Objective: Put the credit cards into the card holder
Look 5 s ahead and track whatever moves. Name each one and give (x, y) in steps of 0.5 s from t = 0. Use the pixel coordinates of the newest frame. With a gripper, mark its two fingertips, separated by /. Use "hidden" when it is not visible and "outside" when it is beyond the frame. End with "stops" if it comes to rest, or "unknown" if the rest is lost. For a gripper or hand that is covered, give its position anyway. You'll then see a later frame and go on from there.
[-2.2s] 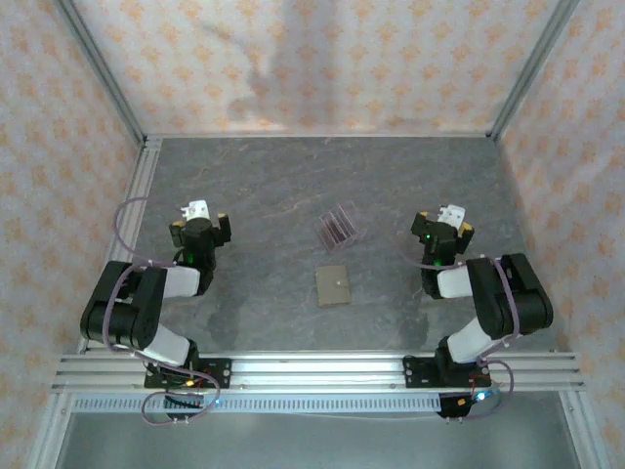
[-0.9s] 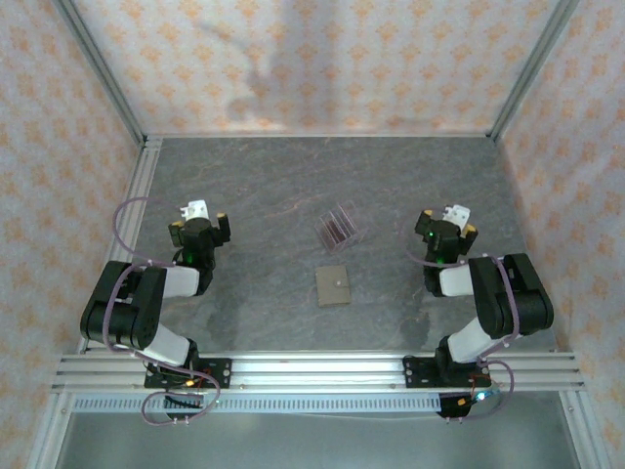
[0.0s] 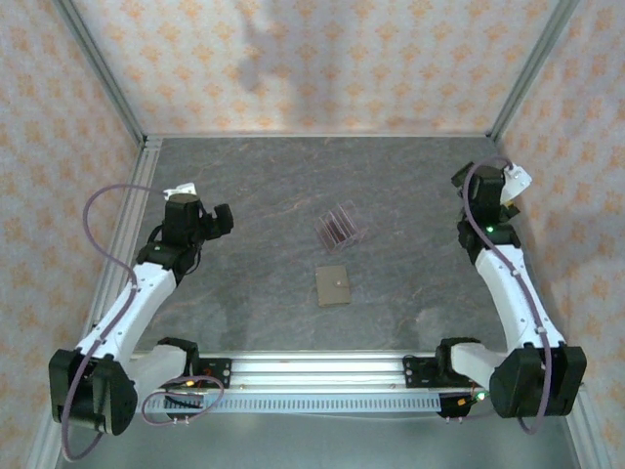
robot's left gripper: (186, 220)/(222, 211) (213, 243)/(241, 232) (252, 279)/(274, 270) (285, 287)/(301, 284) (306, 282)/(316, 280) (305, 283)/(315, 282) (305, 281)/(315, 280) (305, 280)/(315, 278) (305, 280)/(315, 278) (314, 273)/(322, 272) (318, 276)/(320, 276)
robot's right gripper: (475, 171)/(502, 200) (431, 207)/(462, 227) (374, 255)/(402, 262) (339, 283)/(357, 284) (335, 287)/(348, 287) (339, 288)/(351, 288) (336, 284)/(347, 285) (334, 283)/(345, 283) (339, 282)/(343, 282) stops

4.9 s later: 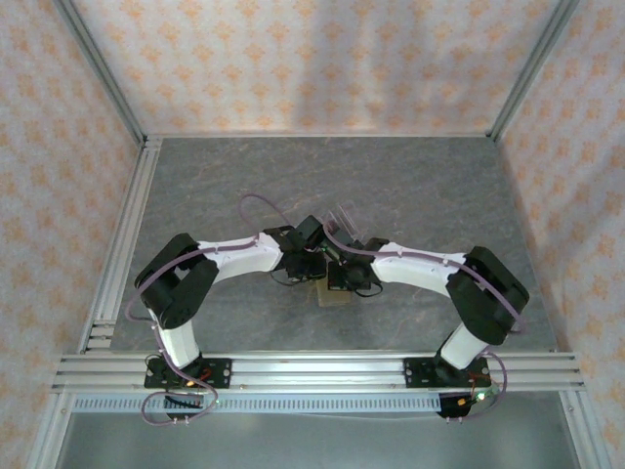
robot's right gripper: (340, 283)/(340, 283) (345, 276)/(345, 276) (368, 279)/(373, 281) (347, 258)/(347, 258) (340, 276)/(340, 276) (350, 283)/(357, 285) (341, 287)/(352, 290) (338, 288)/(347, 290) (340, 286)/(344, 287) (328, 279)/(335, 282) (329, 281)/(330, 281)

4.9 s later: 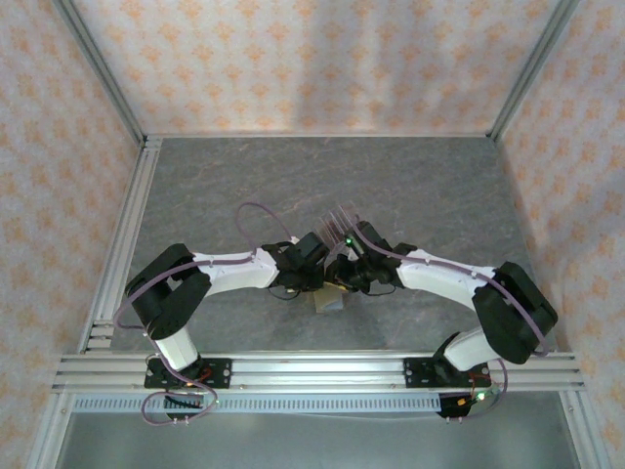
beige card holder wallet: (328, 291) (344, 291) (355, 288) (346, 287) (340, 288) stops
robot's left gripper: (315, 284)/(315, 284) (310, 292)/(311, 292) (302, 293)/(304, 293) (289, 299)/(291, 298) (285, 297)/(288, 297) (283, 296)/(288, 296) (286, 293)/(291, 292) (293, 289)/(297, 289) (307, 285)/(311, 285) (320, 281)/(323, 281) (315, 290)/(318, 290)
robot's right gripper: (327, 280)/(333, 282) (354, 278)/(354, 278) (346, 276)/(346, 276) (322, 276)/(331, 276) (312, 282)/(320, 283) (313, 288)/(319, 289) (309, 290)/(321, 292) (316, 283)/(316, 283) (334, 286)/(334, 286) (349, 284)/(351, 285) (347, 279)/(359, 281)

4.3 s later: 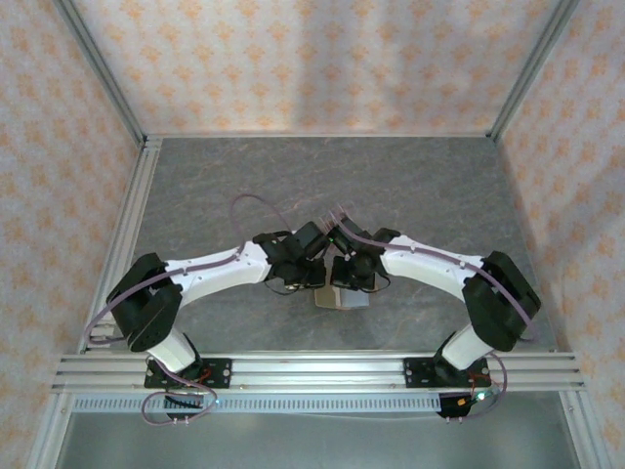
robot's left gripper: (317, 282)/(320, 282) (319, 285)/(322, 285) (310, 296)/(313, 295) (311, 295)/(314, 295) (309, 297)/(312, 297) (310, 297)/(313, 297) (313, 299)/(315, 298) (313, 299)/(316, 298) (309, 301)/(312, 300) (303, 300)/(307, 300) (303, 296)/(307, 296)
robot's right gripper: (342, 284)/(342, 284) (351, 282)/(360, 283) (344, 276)/(356, 277) (348, 281)/(359, 281) (352, 285)/(361, 285) (355, 284)/(355, 284) (347, 283)/(347, 283) (327, 280)/(336, 282) (321, 280)/(331, 284) (316, 278)/(328, 283) (305, 272)/(318, 278)

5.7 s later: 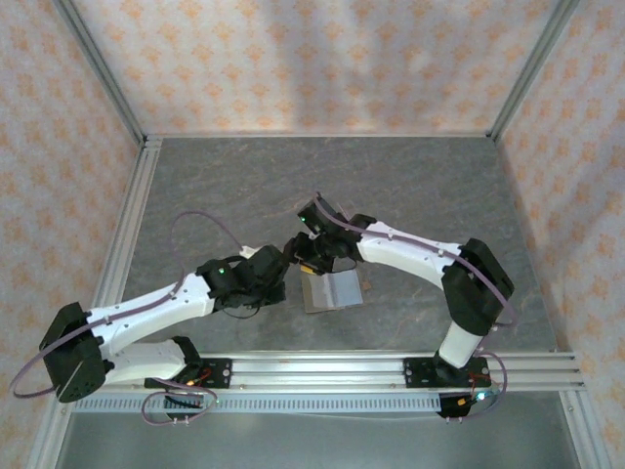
robot's left gripper: (275, 291)/(279, 291) (272, 290)/(288, 286) (299, 277)/(318, 276) (295, 282)/(312, 281) (282, 280)/(298, 277) (277, 282)/(294, 278) (275, 284)/(292, 280) stops
robot's right gripper: (287, 261)/(302, 267) (312, 241)/(321, 244) (348, 233)/(355, 234) (338, 227)/(345, 227) (326, 227)/(333, 225) (326, 228)/(333, 226) (328, 227)/(334, 225) (323, 228)/(330, 225) (324, 229)/(329, 227) stops

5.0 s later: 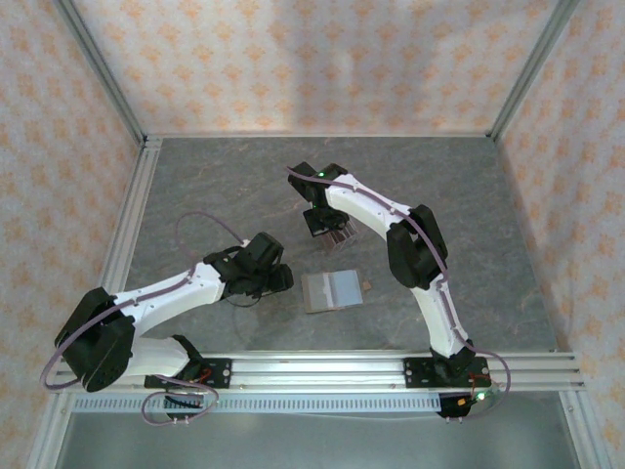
red credit card: (335, 232) (341, 241) (348, 250) (348, 263) (343, 277) (342, 279) (339, 279) (336, 278) (333, 279) (331, 283) (331, 291)
robot's left gripper: (271, 285)/(288, 281) (271, 286)/(288, 281) (274, 283)/(292, 279) (295, 283)/(315, 282) (298, 288)/(316, 289) (297, 292)/(313, 292) stops
robot's right gripper: (328, 230)/(328, 230) (329, 225)/(329, 225) (331, 216)/(331, 216) (352, 267)/(352, 267) (347, 273)/(347, 273) (348, 279)/(348, 279) (345, 279)/(345, 279) (342, 278)/(342, 278) (338, 277)/(338, 277) (335, 282)/(335, 282) (338, 291)/(338, 291)

